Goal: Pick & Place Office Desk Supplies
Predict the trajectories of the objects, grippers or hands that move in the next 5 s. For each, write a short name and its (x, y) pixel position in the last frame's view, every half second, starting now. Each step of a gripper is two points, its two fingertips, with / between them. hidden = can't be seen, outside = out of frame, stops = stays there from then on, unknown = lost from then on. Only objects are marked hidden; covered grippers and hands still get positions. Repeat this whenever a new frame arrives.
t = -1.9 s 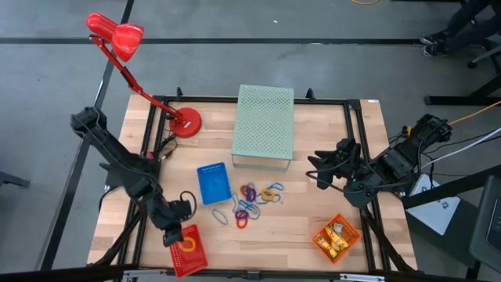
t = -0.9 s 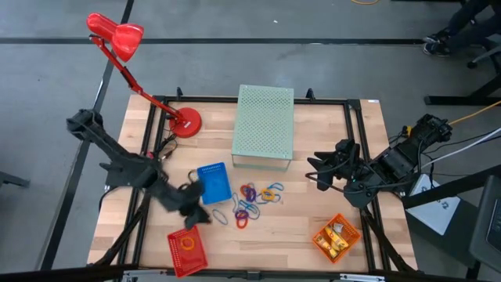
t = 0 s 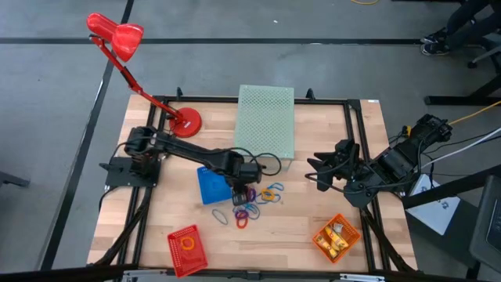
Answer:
red hair tie: (242, 221) (242, 221) hidden hidden hidden hidden hidden (263, 224) (277, 213) (247, 179) (218, 211)
purple hair tie: (242, 215) (242, 215) hidden hidden hidden hidden hidden hidden (254, 221) stops
robot's left gripper: (244, 181)/(246, 188) (248, 185)/(249, 193) (251, 206)/(250, 214) (251, 218)/(251, 225) (245, 227)/(245, 235) (243, 227)/(243, 235) (244, 226)/(244, 227) (268, 231)/(268, 231) (274, 216)/(274, 216) (248, 181)/(248, 181) (218, 216)/(218, 216)

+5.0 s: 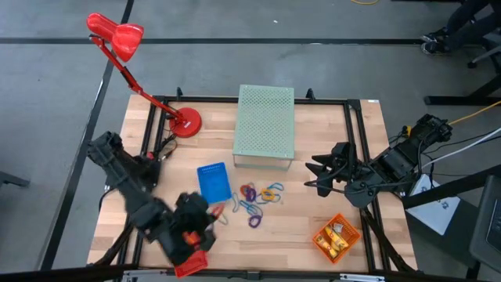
red hair tie: (218, 211) hidden hidden hidden hidden hidden (189, 259) stops
robot's left gripper: (218, 216)/(218, 216) (183, 254)/(183, 254) (187, 258)/(188, 258) (191, 257)/(191, 257) (190, 255)/(192, 261) (203, 234)/(207, 240) (219, 179)/(221, 185) (242, 186)/(244, 193) (258, 192)/(260, 199) (261, 200)/(263, 206) (264, 212)/(265, 218)
robot's right gripper: (306, 164)/(312, 157) (305, 164)/(311, 157) (301, 168)/(307, 162) (300, 169)/(307, 163) (300, 169)/(307, 163) (300, 169)/(307, 162) (296, 173)/(301, 167) (300, 192)/(298, 177) (345, 181)/(338, 166) (378, 203)/(366, 192) (376, 198)/(365, 189)

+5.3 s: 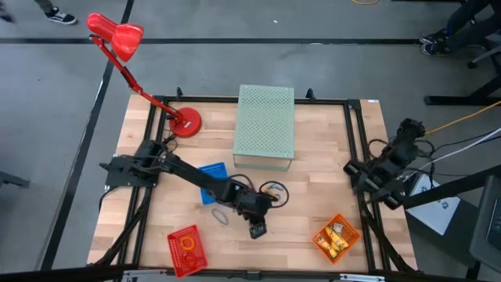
purple hair tie: hidden hidden hidden hidden hidden (268, 219) (233, 237) hidden hidden hidden hidden
robot's left gripper: (266, 215)/(268, 222) (258, 215)/(260, 221) (256, 219)/(259, 226) (256, 219)/(259, 225) (259, 226)/(259, 226) (265, 225)/(265, 225) (229, 241)/(229, 241) (204, 264)/(204, 264) (197, 261)/(197, 261) (185, 256)/(185, 256) (181, 252)/(182, 256)
robot's right gripper: (364, 205)/(353, 196) (355, 212)/(345, 203) stops

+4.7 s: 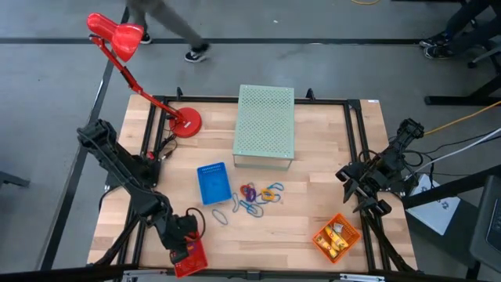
robot's left gripper: (185, 254)/(186, 254) (185, 249)/(187, 254) (230, 182)/(231, 187) (249, 181)/(252, 185) (240, 180)/(243, 184) (252, 184)/(254, 188) (258, 185)/(259, 191) (257, 187)/(260, 193) (246, 192)/(252, 196) stops

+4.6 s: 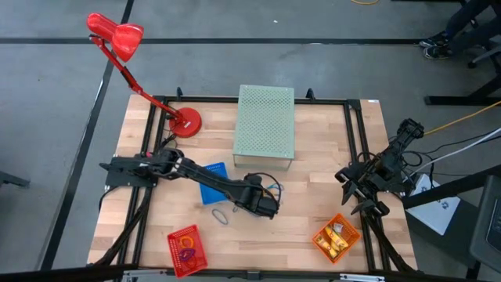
purple hair tie: hidden hidden hidden hidden hidden (237, 224) (219, 247) hidden hidden hidden hidden
robot's left gripper: (249, 194)/(255, 196) (248, 196)/(254, 198) (251, 201)/(254, 203) (263, 199)/(264, 199) (251, 206)/(251, 206) (236, 218)/(237, 218) (200, 266)/(200, 266) (185, 262)/(186, 262) (186, 257)/(189, 260) (197, 245)/(204, 249) (233, 168)/(238, 170)

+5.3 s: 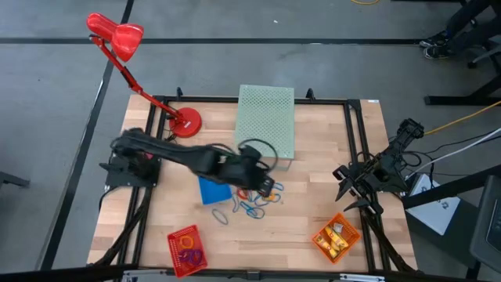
red hair tie: (243, 193) hidden hidden hidden hidden hidden hidden hidden hidden hidden (268, 190)
robot's left gripper: (262, 170)/(269, 174) (252, 187)/(260, 191) (252, 195)/(259, 198) (245, 195)/(252, 198) (244, 192)/(251, 195) (243, 195)/(249, 198) (246, 198)/(246, 198) (250, 194)/(250, 194) (253, 195)/(253, 195) (260, 208)/(261, 208) (264, 193)/(264, 193)

